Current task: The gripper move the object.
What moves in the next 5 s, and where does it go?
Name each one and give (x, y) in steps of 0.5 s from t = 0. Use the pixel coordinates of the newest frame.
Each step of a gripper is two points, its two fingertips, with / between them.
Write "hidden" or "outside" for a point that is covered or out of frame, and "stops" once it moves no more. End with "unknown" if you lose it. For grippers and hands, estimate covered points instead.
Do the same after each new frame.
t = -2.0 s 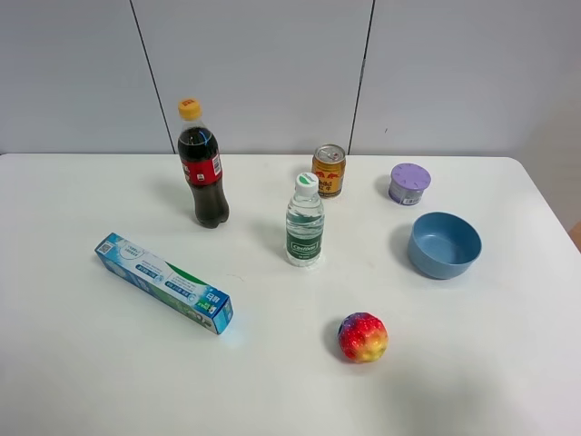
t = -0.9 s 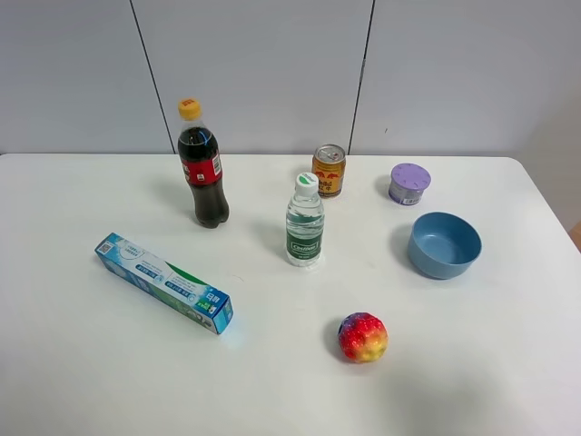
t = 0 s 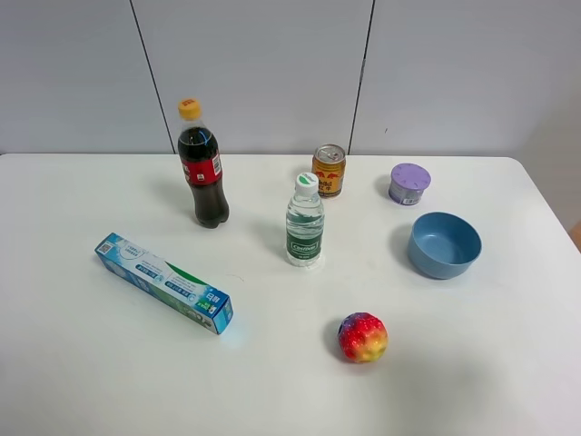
gold Red Bull can: (329, 171) (329, 171) (329, 171) (329, 171) (329, 171) (329, 171) (329, 171) (328, 171) (327, 172) (332, 168) (351, 132)
black robot gripper: outside outside (441, 67)/(518, 64) (376, 117)/(438, 109) (333, 148)/(387, 138) (323, 154)/(374, 145) (313, 163)/(361, 155) (307, 172)/(353, 165) (304, 176)/(348, 173) (312, 175)/(348, 171) (330, 142)/(370, 134)

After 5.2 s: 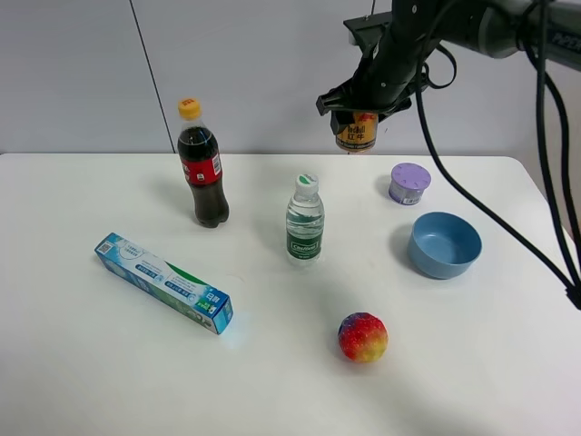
gold Red Bull can: (358, 121) (387, 113) (408, 120) (489, 202) (572, 279) (575, 345) (560, 320) (499, 282) (482, 300) (484, 321) (502, 302)
black robot gripper: (336, 132)/(378, 122) (361, 135)/(409, 119) (377, 144)/(433, 126) (456, 222)/(509, 205) (543, 291)/(579, 277) (562, 352)/(579, 336) (534, 335)/(559, 309) (483, 306)/(488, 266) (465, 327)/(469, 289) (470, 353)/(471, 314) (485, 333)/(487, 296)

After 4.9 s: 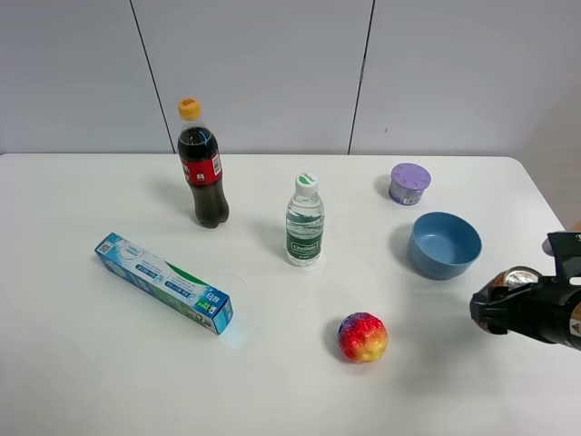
gold Red Bull can: (508, 300) (471, 313) (461, 302) (465, 307) (472, 312) (476, 312) (480, 311) stops
black robot gripper: (489, 331)/(492, 293) (462, 344)/(460, 309) (444, 334)/(446, 300) (443, 335)/(446, 299) (459, 337)/(461, 298) outside outside outside outside outside outside

